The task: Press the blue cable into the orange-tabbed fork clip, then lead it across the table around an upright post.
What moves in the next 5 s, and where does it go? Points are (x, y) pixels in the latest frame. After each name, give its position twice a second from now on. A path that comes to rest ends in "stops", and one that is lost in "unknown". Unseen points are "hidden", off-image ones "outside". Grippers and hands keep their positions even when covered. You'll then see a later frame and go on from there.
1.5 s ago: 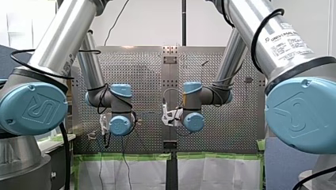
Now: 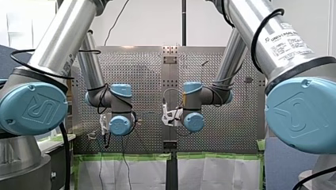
robot's right gripper: (180, 112) (180, 112) (180, 112) (180, 112) (180, 112) (180, 112) (180, 112) (170, 124) (175, 128) (173, 109) (174, 123)

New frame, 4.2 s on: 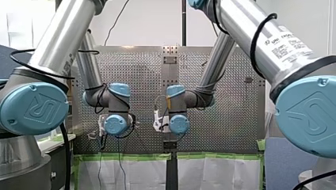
blue cable: (119, 150) (121, 144) (119, 150) (118, 152) (118, 153) (117, 154) (117, 155) (116, 155) (113, 154) (111, 154) (110, 154)
robot's left gripper: (132, 120) (132, 111) (129, 120) (127, 124) (129, 130) (126, 138) (124, 135) (123, 132) (119, 130) (119, 130) (118, 133)
robot's right gripper: (176, 121) (172, 114) (176, 126) (177, 129) (178, 132) (177, 129) (176, 133) (174, 130) (174, 134) (176, 133) (177, 133)

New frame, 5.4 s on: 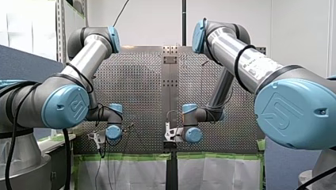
blue cable: (109, 154) (107, 153) (106, 152) (108, 152) (110, 153) (113, 152) (116, 152) (120, 151) stops
robot's right gripper: (178, 133) (181, 128) (185, 126) (187, 126) (186, 126) (186, 127) (186, 127) stops

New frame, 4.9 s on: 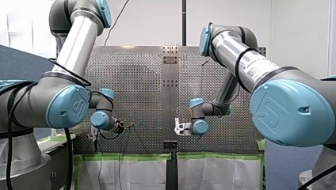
robot's left gripper: (121, 128) (123, 128) (127, 128) (131, 125) (137, 124) (139, 127) (142, 125) stops

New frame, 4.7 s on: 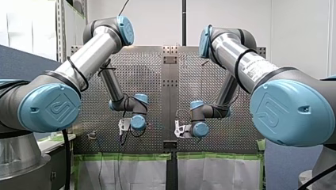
blue cable: (120, 151) (120, 151) (122, 148) (124, 143) (127, 138) (128, 133) (129, 130) (130, 128) (130, 126) (131, 123) (131, 121)
robot's left gripper: (142, 125) (142, 126) (143, 121) (148, 109) (150, 97) (149, 87) (150, 79) (151, 74) (153, 67) (157, 60) (160, 57)
robot's right gripper: (188, 132) (187, 132) (187, 129) (188, 121) (186, 106) (185, 91) (184, 77) (185, 69) (187, 61) (191, 53) (197, 49)

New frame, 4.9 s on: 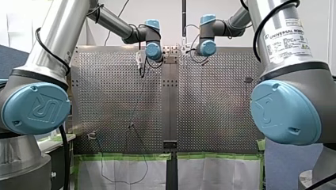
robot's left gripper: (160, 58) (162, 56) (168, 57) (170, 53) (175, 55) (182, 57) (183, 58) (185, 68) stops
robot's right gripper: (195, 50) (203, 49) (210, 50) (216, 50) (223, 52) stops

